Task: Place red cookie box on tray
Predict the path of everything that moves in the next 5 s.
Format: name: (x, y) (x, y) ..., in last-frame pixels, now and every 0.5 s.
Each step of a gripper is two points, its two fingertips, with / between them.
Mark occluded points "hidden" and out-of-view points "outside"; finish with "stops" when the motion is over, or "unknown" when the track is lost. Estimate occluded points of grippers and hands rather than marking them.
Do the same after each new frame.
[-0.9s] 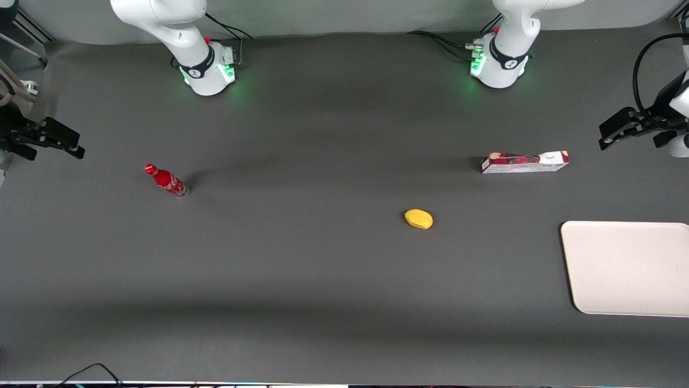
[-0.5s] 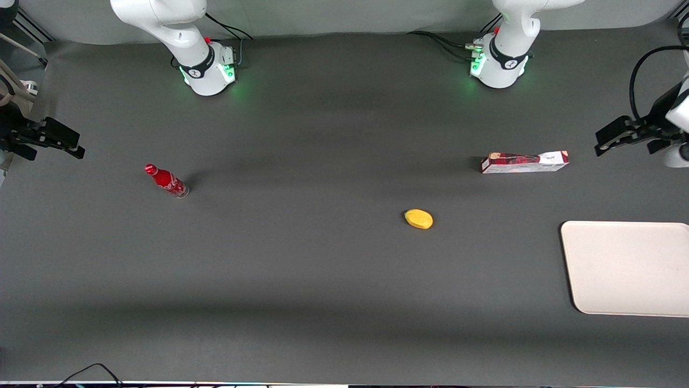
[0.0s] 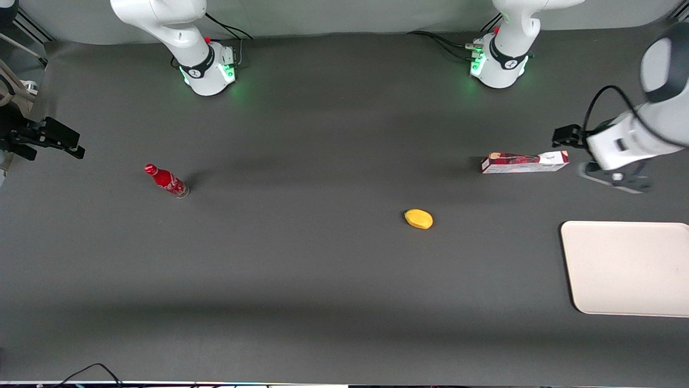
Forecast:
red cookie box: (525, 162) (525, 162) (525, 162) (525, 162) (523, 163) (521, 166) (571, 176) (628, 196) (686, 236) (688, 256) (685, 269)
gripper: (556, 144)/(593, 155) (534, 142)/(555, 167) (526, 144)/(540, 170) (518, 147)/(531, 171) (517, 153)/(525, 170) (515, 162)/(517, 165) (539, 174)/(541, 176) (629, 199)/(632, 200) outside outside outside

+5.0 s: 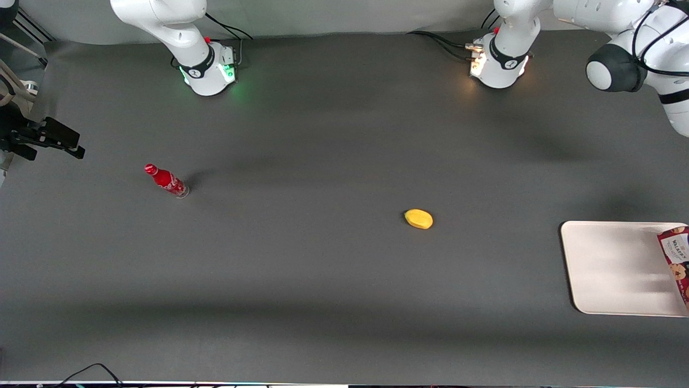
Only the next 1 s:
gripper: outside (687, 276)/outside outside

